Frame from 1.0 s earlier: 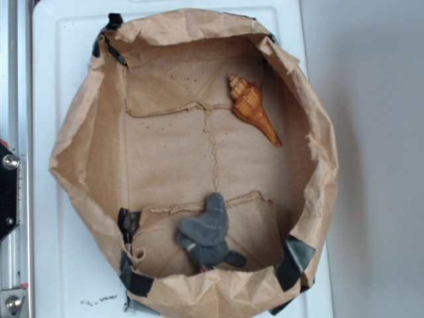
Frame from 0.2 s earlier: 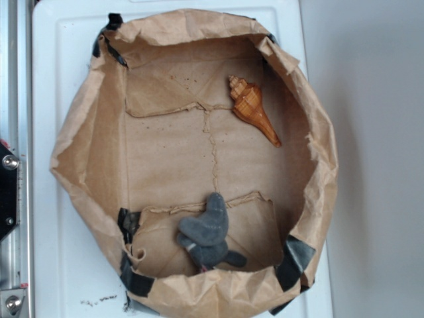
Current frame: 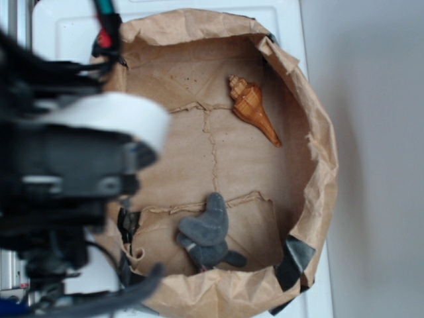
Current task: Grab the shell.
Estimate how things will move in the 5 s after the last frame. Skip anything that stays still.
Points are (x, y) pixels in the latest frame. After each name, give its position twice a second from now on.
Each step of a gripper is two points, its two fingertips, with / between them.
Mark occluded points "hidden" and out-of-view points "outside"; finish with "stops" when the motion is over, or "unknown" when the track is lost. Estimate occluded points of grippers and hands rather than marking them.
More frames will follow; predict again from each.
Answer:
black robot gripper: (50, 255)/(83, 166) (126, 224)/(160, 142) (178, 169)/(215, 93) (196, 169)/(233, 93) (197, 170)/(233, 94) (192, 175)/(222, 106) (229, 158)/(257, 89) (252, 159)/(277, 89) (264, 169)/(286, 99) (266, 168)/(289, 100) (268, 166)/(291, 99)

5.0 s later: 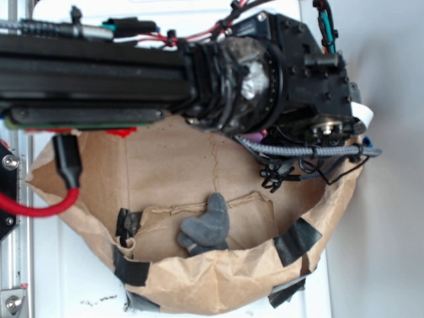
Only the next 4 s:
orange-brown spiral shell: hidden (243, 108) (242, 106) (242, 106) (244, 106) (248, 107) (254, 113) (208, 150) (185, 152)
black robot gripper: (268, 166)/(291, 99) (253, 145)/(283, 80) (245, 131)/(278, 66) (233, 139)/(262, 73) (220, 139)/(255, 76) (223, 134)/(257, 82) (227, 127)/(250, 89) (180, 158)/(204, 120) (151, 158)/(178, 118)

